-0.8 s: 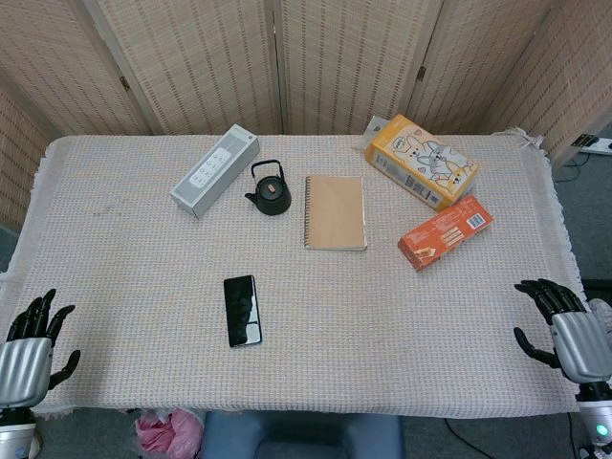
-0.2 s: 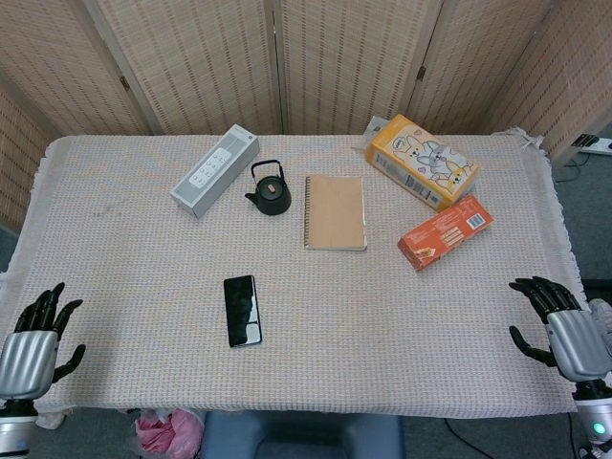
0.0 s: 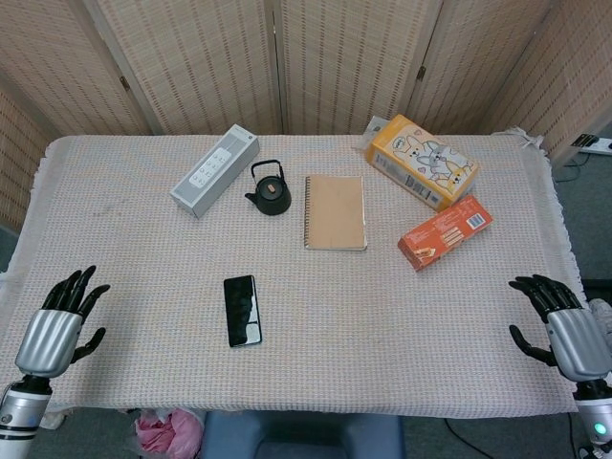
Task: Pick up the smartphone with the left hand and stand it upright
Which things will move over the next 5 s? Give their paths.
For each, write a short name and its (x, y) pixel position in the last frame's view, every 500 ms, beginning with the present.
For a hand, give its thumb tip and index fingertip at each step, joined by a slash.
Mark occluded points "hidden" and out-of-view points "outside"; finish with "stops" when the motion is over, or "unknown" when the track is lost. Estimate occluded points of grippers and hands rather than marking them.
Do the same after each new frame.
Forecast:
teal smartphone with black screen: (243, 311) (243, 311) (243, 311) (243, 311) (243, 311) (238, 312) (227, 314) stops
left robot hand: (103, 329)/(109, 286) (173, 312)/(201, 281) (213, 311)/(237, 291) (240, 309)/(264, 297) (243, 307)/(268, 295) (231, 304)/(255, 291) (214, 306)/(238, 285) (208, 319)/(236, 290) (213, 335)/(243, 307) (220, 336)/(248, 309) (226, 336)/(252, 310)
right robot hand: (512, 326)/(510, 283) (513, 329)/(510, 286) (515, 330)/(513, 287) (518, 330)/(517, 287) (522, 331)/(520, 288) stops

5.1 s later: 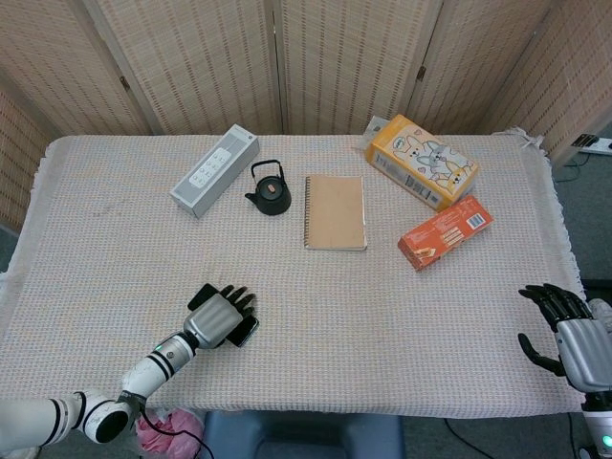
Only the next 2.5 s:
teal smartphone with black screen: (223, 316) (223, 316) (236, 318) (254, 317) (264, 307) (237, 298)
left robot hand: (227, 337)/(253, 310) (229, 338)/(254, 312) (237, 341)/(262, 309) (262, 339)/(285, 306) (258, 326)/(274, 289) (233, 308)/(248, 272)
right robot hand: (521, 335)/(519, 292) (523, 336)/(521, 292) (525, 336)/(525, 293) (533, 338)/(534, 295) (531, 338)/(532, 294) (525, 338)/(524, 294)

